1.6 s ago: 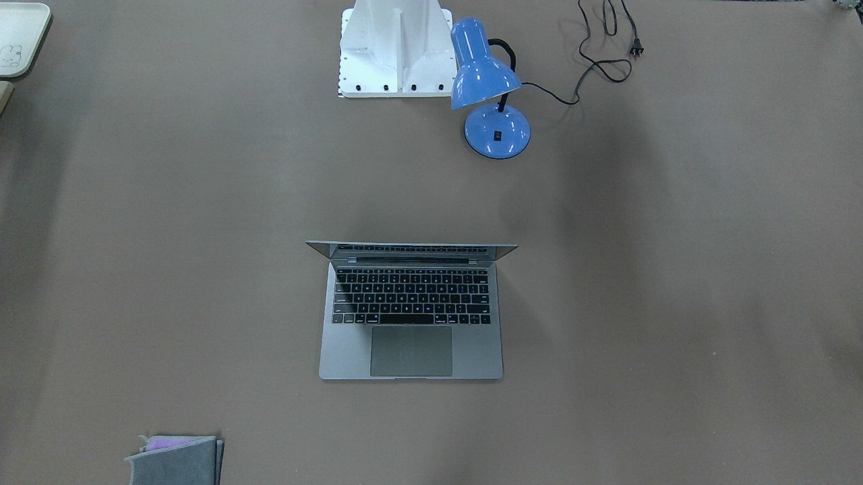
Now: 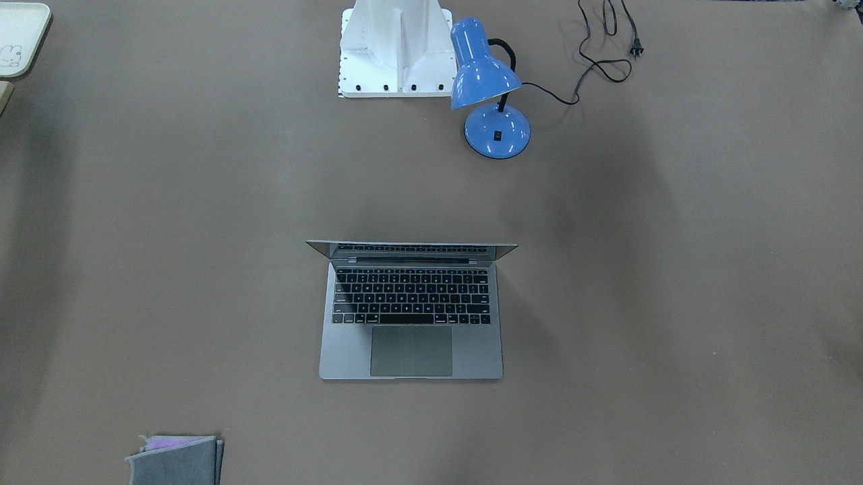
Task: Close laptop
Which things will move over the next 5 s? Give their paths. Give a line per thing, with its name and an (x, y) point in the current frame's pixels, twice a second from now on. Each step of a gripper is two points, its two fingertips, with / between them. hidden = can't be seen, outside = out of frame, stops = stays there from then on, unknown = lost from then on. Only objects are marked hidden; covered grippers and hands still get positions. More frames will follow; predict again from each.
robot's left gripper: outside outside outside (848, 217)/(788, 195) (745, 205)/(716, 194) (626, 189)/(626, 189) (534, 180)/(534, 180) (493, 190)/(493, 190) (485, 202)/(485, 202) (482, 212)/(482, 212) (476, 222)/(476, 222)
robot's right gripper: outside outside outside outside (81, 165)/(72, 167) (196, 152)/(196, 152) (263, 138)/(263, 138) (303, 150)/(303, 150) (321, 160)/(321, 160) (333, 200)/(333, 200) (334, 229)/(334, 229)

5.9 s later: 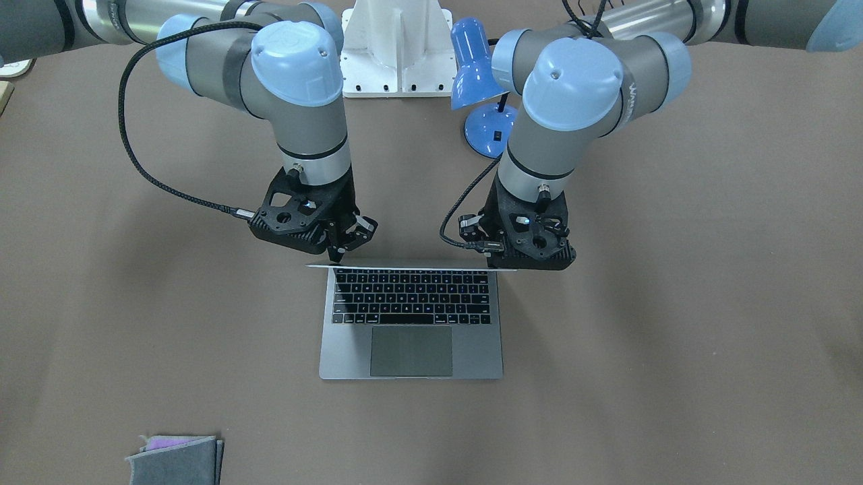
robot's left gripper: (491, 264)/(491, 264) (493, 291)/(493, 291) (495, 316)/(495, 316) (499, 344)/(499, 344) (503, 362)/(503, 362) (499, 361)/(499, 361) (495, 360)/(495, 360) (483, 345)/(481, 345) (589, 272)/(541, 266) (827, 213)/(754, 198) outside/(862, 169)
robot's right gripper: (338, 258)/(338, 258) (339, 282)/(339, 282) (342, 311)/(342, 311) (342, 339)/(342, 339) (341, 355)/(341, 355) (341, 358)/(341, 358) (345, 358)/(345, 358) (328, 356)/(326, 356) (197, 275)/(149, 272) outside outside

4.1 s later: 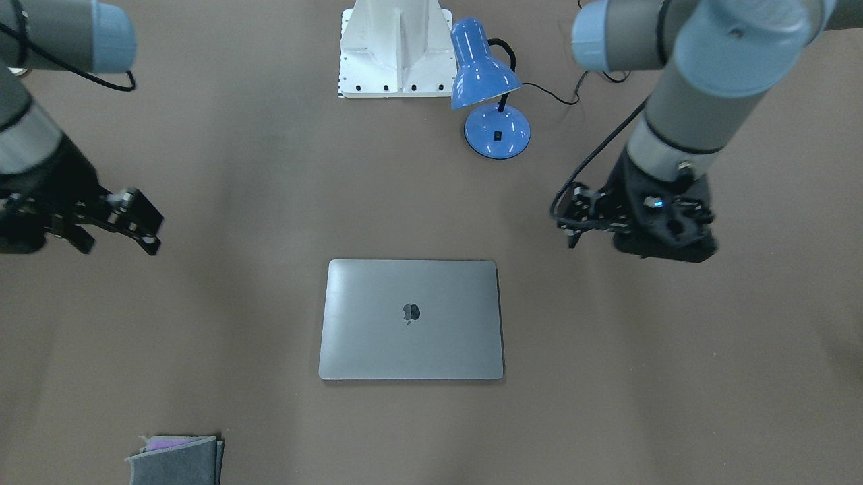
robot's left gripper: (636, 254)/(576, 245) outside/(793, 189) outside outside stops
robot's right gripper: (155, 252)/(98, 251) outside outside outside outside outside outside stops

